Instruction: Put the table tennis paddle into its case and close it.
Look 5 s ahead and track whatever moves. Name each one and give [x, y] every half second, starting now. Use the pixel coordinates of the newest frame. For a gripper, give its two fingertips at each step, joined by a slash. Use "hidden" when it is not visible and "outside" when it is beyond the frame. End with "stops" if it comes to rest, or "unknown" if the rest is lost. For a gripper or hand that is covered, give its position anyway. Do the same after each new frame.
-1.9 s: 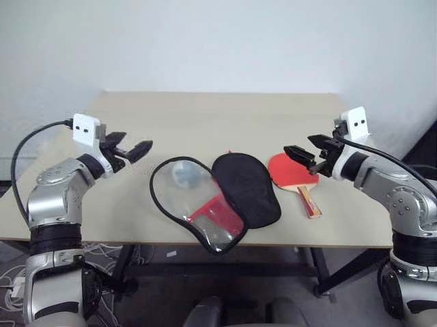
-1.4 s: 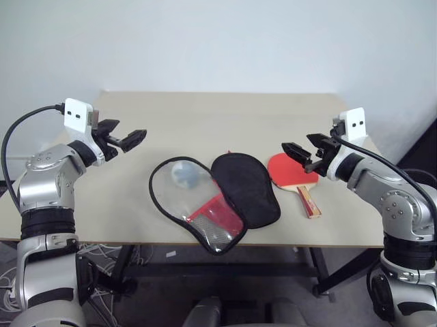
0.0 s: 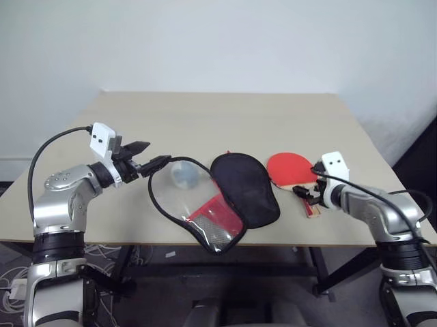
red table tennis paddle: [294, 179] [295, 178] [289, 171] [253, 159] [245, 174] [239, 181] [239, 181] [239, 181] [241, 181] stops
red and black paddle case: [216, 198] [216, 198] [216, 198] [215, 198] [214, 199] [213, 199] [213, 199] [213, 198] [215, 197] [233, 189] [248, 188]
left gripper: [171, 157]/[150, 143] [173, 158]/[151, 145] [172, 159]/[151, 145] [172, 159]/[151, 145] [173, 160]/[152, 146] [174, 160]/[153, 146] [174, 159]/[153, 146] [148, 153]/[125, 138] [147, 198]/[138, 193] [213, 195]/[206, 193] [261, 188]/[254, 185]
right gripper: [293, 188]/[313, 181] [296, 196]/[312, 189] [294, 190]/[303, 187] [263, 182]/[272, 177] [255, 193]/[264, 189] [248, 198]/[257, 194] [245, 197]/[258, 191] [256, 176]/[276, 168] [280, 162]/[301, 151] [287, 156]/[309, 145] [290, 154]/[312, 143]

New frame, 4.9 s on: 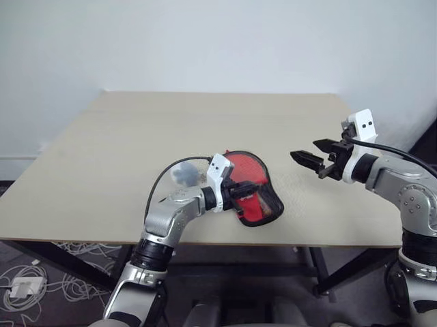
red table tennis paddle: [244, 181] [245, 181] [245, 181] [247, 181] [250, 181] [252, 181] [253, 182] [255, 196] [257, 213] [255, 224] [254, 225]
red and black paddle case: [249, 188] [248, 188] [248, 188] [250, 188] [253, 188] [255, 188] [256, 187] [258, 201] [259, 218] [256, 230] [254, 231]
blue and white plush zipper charm: [186, 174] [187, 174] [188, 174] [190, 174] [193, 174] [195, 174] [196, 174] [203, 177] [212, 181] [215, 183] [214, 184]
left gripper: [262, 186]/[255, 183] [258, 197]/[252, 194] [255, 208]/[249, 205] [256, 212]/[251, 209] [264, 205]/[258, 202] [263, 204]/[258, 201] [256, 209]/[252, 205] [252, 226]/[248, 222] [250, 247]/[245, 242] [241, 258]/[236, 253] [235, 242]/[229, 237]
right gripper: [290, 153]/[313, 142] [287, 161]/[308, 147] [284, 169]/[303, 152] [280, 173]/[298, 155] [277, 172]/[295, 154] [275, 171]/[295, 153] [274, 171]/[293, 154] [272, 172]/[291, 156] [270, 174]/[289, 158] stops

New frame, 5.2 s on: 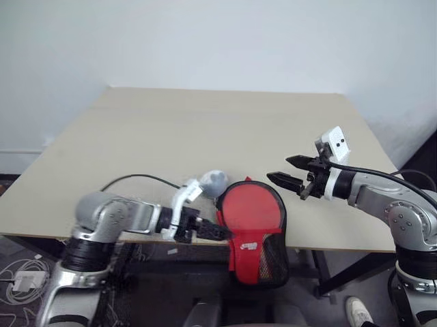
red table tennis paddle: [253, 225] [252, 225] [252, 225] [247, 225] [244, 225] stops
red and black paddle case: [253, 232] [252, 232] [252, 232] [247, 232] [245, 232] stops
blue and white plush zipper charm: [214, 184] [212, 184] [212, 184] [208, 191] [209, 192] [206, 191] [197, 186] [197, 185] [201, 186] [207, 189] [209, 190]
left gripper: [232, 235]/[226, 231] [209, 151]/[193, 145] [214, 161]/[197, 157] [214, 183]/[199, 181] [219, 190]/[203, 184] [215, 184]/[201, 181] [193, 179]/[194, 172] [191, 176]/[197, 170] [205, 172]/[197, 173] [214, 179]/[202, 181] [222, 187]/[208, 185]
right gripper: [266, 175]/[286, 159] [264, 157]/[269, 154] [238, 190]/[243, 187] [237, 199]/[242, 196] [236, 205]/[240, 202] [231, 203]/[236, 200] stops

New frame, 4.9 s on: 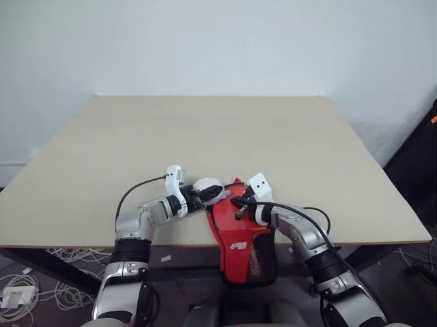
blue and white plush zipper charm: [210, 191] [209, 186] [208, 178] [209, 167] [225, 157] [254, 161] [252, 183] [251, 187] [250, 186] stops
left gripper: [223, 188]/[209, 185] [218, 183]/[207, 181] [216, 174]/[206, 172] [217, 164]/[207, 162] [232, 155]/[224, 152] [262, 162]/[254, 158] [261, 186]/[253, 179] [267, 196]/[257, 187] [256, 178]/[247, 172] [245, 161]/[238, 158] [243, 172]/[237, 169]
right gripper: [231, 200]/[236, 198] [230, 200]/[234, 197] [229, 198]/[234, 195] [229, 198]/[234, 195] [229, 198]/[234, 196] [229, 200]/[234, 198] [238, 215]/[243, 212] [249, 221]/[253, 218] [249, 203]/[258, 190] [249, 184]/[263, 161] [245, 177]/[257, 157]

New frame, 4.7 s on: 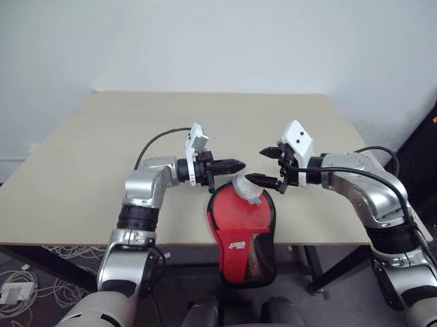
red table tennis paddle: [242, 225] [242, 225] [242, 225] [242, 225] [242, 225] [242, 225] [243, 225] [245, 225] [248, 226] [249, 226] [251, 228]
red and black paddle case: [242, 232] [242, 232] [242, 232] [242, 232] [242, 232] [243, 232] [244, 233] [246, 233] [248, 233] [250, 234] [251, 235]
blue and white plush zipper charm: [248, 185] [247, 185] [246, 184] [241, 183] [231, 183] [248, 167] [272, 177] [297, 188] [308, 212] [314, 241] [317, 257]
left gripper: [246, 166]/[240, 162] [240, 177]/[235, 173] [235, 188]/[230, 184] [235, 200]/[230, 196] [237, 209]/[233, 206] [239, 211]/[235, 208] [240, 211]/[236, 208] [241, 211]/[237, 207] [244, 211]/[240, 207] [246, 211]/[241, 208] [247, 212]/[243, 209]
right gripper: [245, 176]/[259, 152] [245, 178]/[256, 161] [245, 180]/[252, 170] [239, 181]/[244, 174] [228, 181]/[234, 174] [246, 166]/[250, 157] [271, 175]/[275, 167] [297, 186]/[301, 178] [311, 212]/[313, 202] [319, 243]/[318, 231] [325, 262]/[324, 249]

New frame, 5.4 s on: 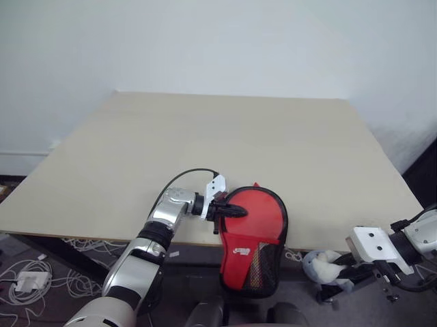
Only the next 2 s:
blue and white plush zipper charm: [324, 268] [317, 239] [318, 285] [310, 294] [304, 316]
right gripper: [334, 275]/[332, 262] [323, 241]/[323, 230] [328, 296]/[325, 283] [321, 305]/[318, 291] [316, 325]/[312, 315]

